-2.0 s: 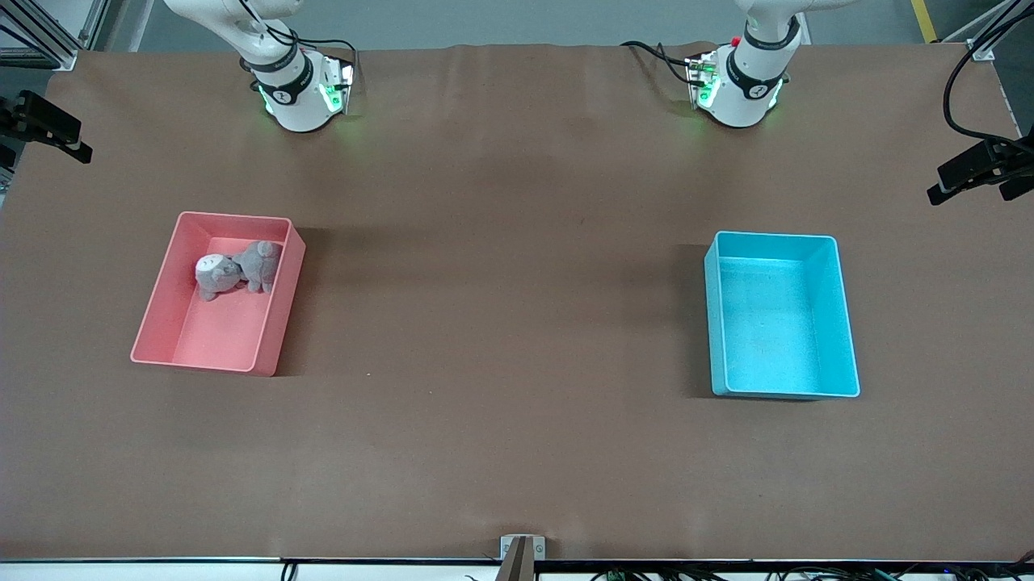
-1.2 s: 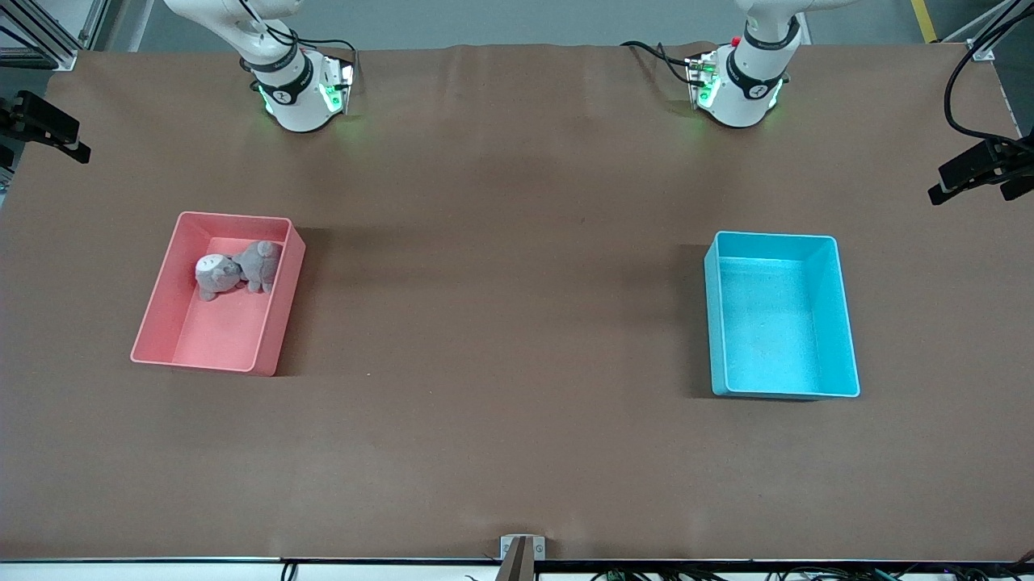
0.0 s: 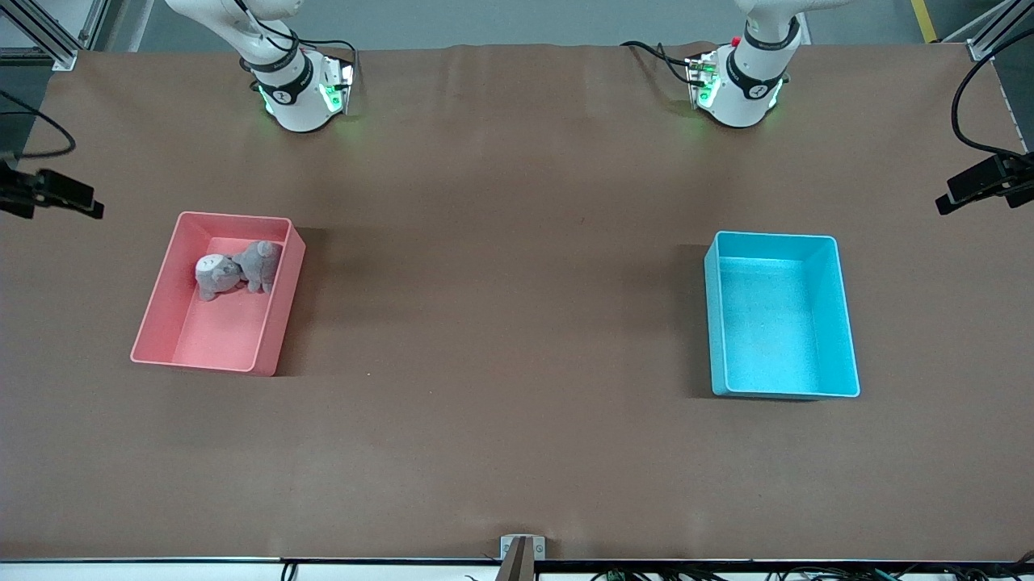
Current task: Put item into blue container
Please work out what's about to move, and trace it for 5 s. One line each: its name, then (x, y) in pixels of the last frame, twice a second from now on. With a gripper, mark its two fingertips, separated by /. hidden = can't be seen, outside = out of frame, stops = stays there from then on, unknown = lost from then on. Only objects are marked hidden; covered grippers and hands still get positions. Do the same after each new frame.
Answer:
robot's left gripper: (942, 207)/(1009, 199) (921, 207)/(988, 202) stops
robot's right gripper: (37, 213)/(100, 213) (74, 253)/(132, 256) (129, 259)/(177, 268) (141, 261)/(187, 270) (153, 258)/(197, 268) (174, 268)/(214, 281) (184, 268)/(222, 282) (193, 266)/(229, 282) (198, 266)/(233, 282) (201, 267)/(232, 281) (209, 269)/(229, 278)

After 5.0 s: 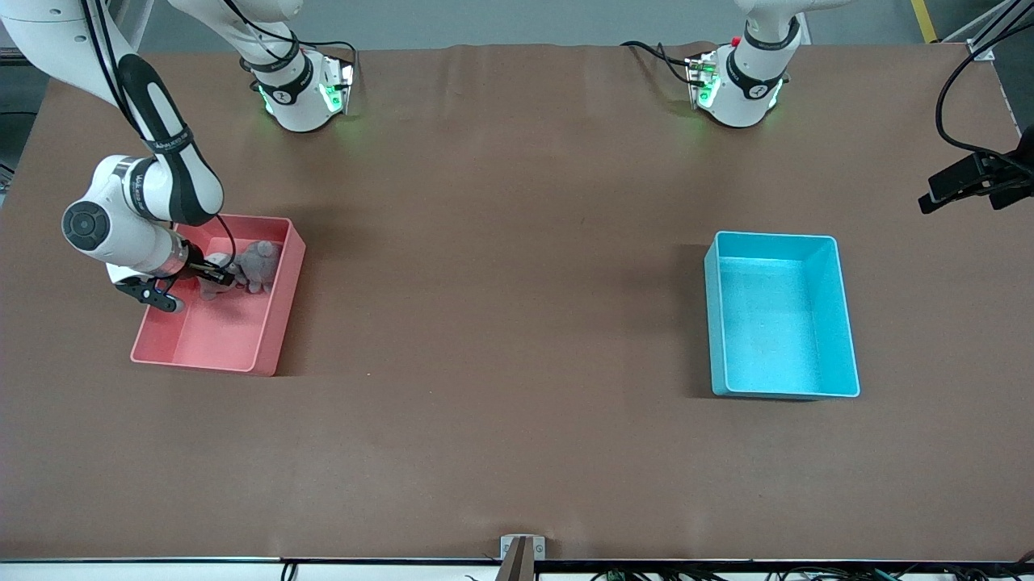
grey plush toy with white belly: (218, 274) (218, 274) (216, 273) (203, 270) (298, 273) (428, 284) (481, 293) (523, 302) (517, 328) stops
robot's left gripper: (924, 207)/(992, 201) (925, 207)/(992, 201) (925, 207)/(992, 201) (925, 207)/(992, 201) (925, 207)/(992, 201) (925, 207)/(992, 201) (926, 207)/(994, 201) (923, 213)/(989, 207) (898, 225)/(957, 221) (682, 264)/(734, 255) (559, 322)/(603, 307)
robot's right gripper: (208, 269)/(229, 278) (213, 271)/(225, 277) (214, 273)/(222, 276) (168, 270)/(178, 275) (285, 274)/(294, 281) (437, 276)/(444, 284) (497, 286)/(503, 294) (518, 292)/(526, 304) (472, 302)/(493, 341) (324, 296)/(355, 335) (212, 264)/(248, 291)

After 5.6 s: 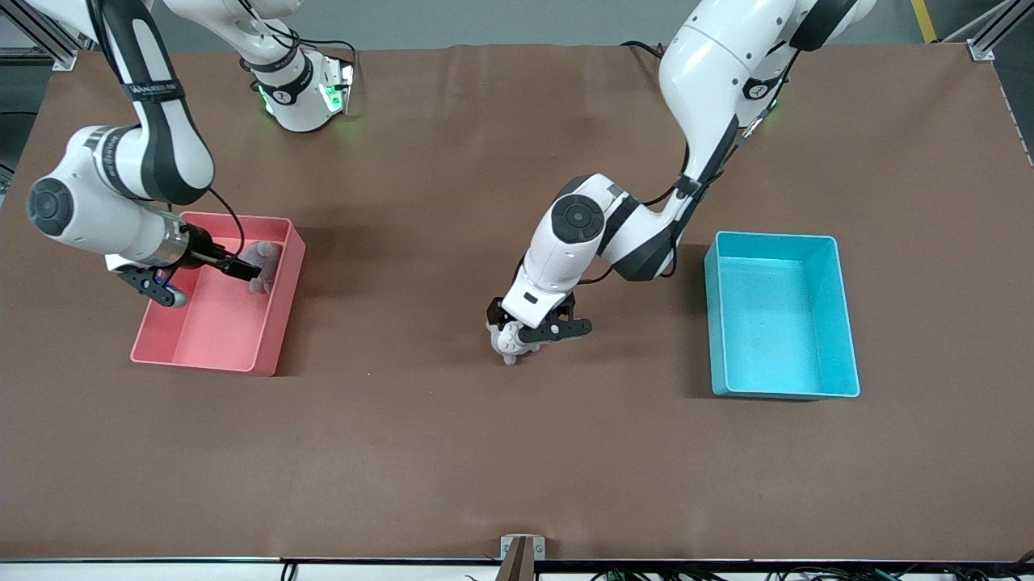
grey plush toy with white belly: (515, 334) (513, 337) (512, 339) (520, 342) (575, 337) (702, 312) (785, 298) (789, 302) stops
plain grey plush toy: (257, 265) (257, 265) (257, 265) (257, 265) (257, 265) (257, 264) (260, 263) (263, 267) (266, 272) (297, 279) (374, 290)
robot's left gripper: (505, 323)/(548, 317) (496, 331)/(537, 326) (500, 334)/(533, 330) (512, 341)/(524, 339) (567, 338)/(580, 335) (705, 300)/(718, 297) (807, 290)/(821, 288) (805, 298)/(818, 296) (796, 301)/(809, 299) (795, 303)/(828, 298) (790, 284)/(838, 280)
robot's right gripper: (223, 251)/(256, 271) (235, 251)/(267, 270) (241, 253)/(272, 271) (245, 253)/(276, 271) (248, 249)/(279, 268) (253, 251)/(278, 265) (261, 255)/(274, 262) (258, 257)/(268, 262) (215, 262)/(227, 268) (326, 264)/(337, 273) (441, 285)/(449, 295)

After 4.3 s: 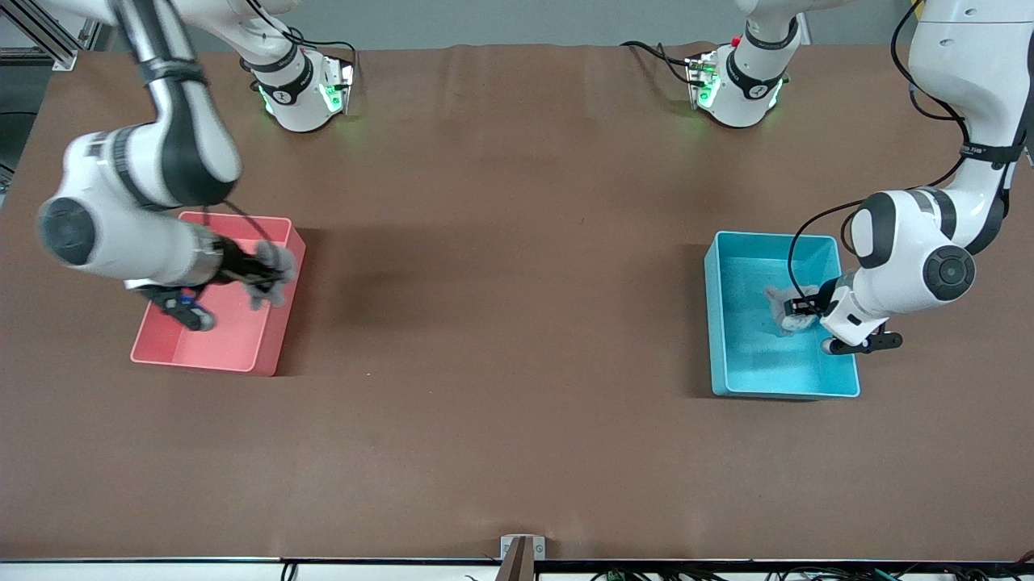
plain grey plush toy: (268, 274) (345, 286) (423, 297) (498, 309) (500, 321) (500, 326) (499, 326) (499, 326) (499, 327) (498, 327) (513, 329)
robot's left gripper: (794, 304)/(815, 301) (797, 291)/(844, 286) (757, 281)/(806, 276) (699, 277)/(747, 269) (626, 298)/(671, 287) (575, 311)/(617, 295) (523, 338)/(557, 314) (504, 328)/(534, 301) (497, 322)/(527, 296) (491, 320)/(515, 301) (503, 324)/(510, 317)
robot's right gripper: (272, 266)/(283, 274) (404, 277)/(413, 287) (479, 294)/(487, 304) (497, 300)/(506, 313) (484, 301)/(504, 336) (398, 301)/(432, 335) (248, 309)/(296, 325) (149, 314)/(201, 317) (90, 282)/(148, 288) (79, 284)/(137, 290) (87, 280)/(144, 286)

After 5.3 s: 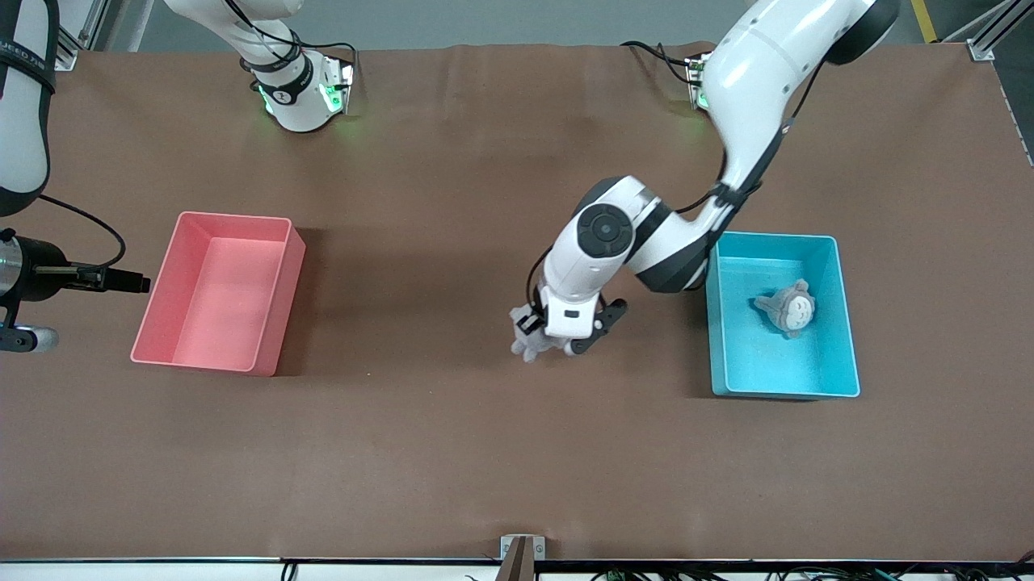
plain grey plush toy: (538, 332) (663, 294) (694, 294) (724, 294) (749, 295) (750, 304) stops
robot's left gripper: (537, 321)/(544, 315) (664, 275)/(673, 271) (762, 272)/(771, 270) (755, 277)/(764, 276) (751, 279)/(760, 278) (747, 288)/(761, 286) (766, 282)/(810, 274) (837, 244)/(894, 235) (923, 201)/(990, 194) (932, 226)/(1001, 220) (931, 220)/(998, 214)
robot's right gripper: (89, 279)/(146, 285) (69, 245)/(128, 250) (69, 211)/(128, 216) (69, 206)/(129, 209) (41, 189)/(106, 194) (40, 191)/(105, 196) (44, 187)/(108, 191) (36, 194)/(102, 198) (49, 198)/(114, 201) stops

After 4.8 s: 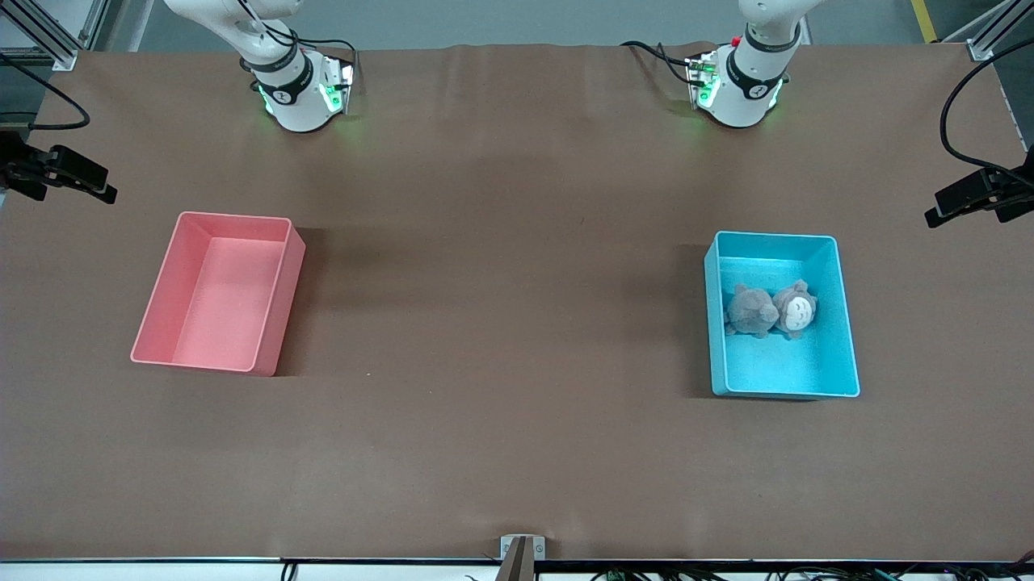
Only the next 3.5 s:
robot's right gripper: (48, 195)/(112, 197) (50, 192)/(114, 194) (20, 170)/(89, 169) (34, 170)/(101, 169) stops

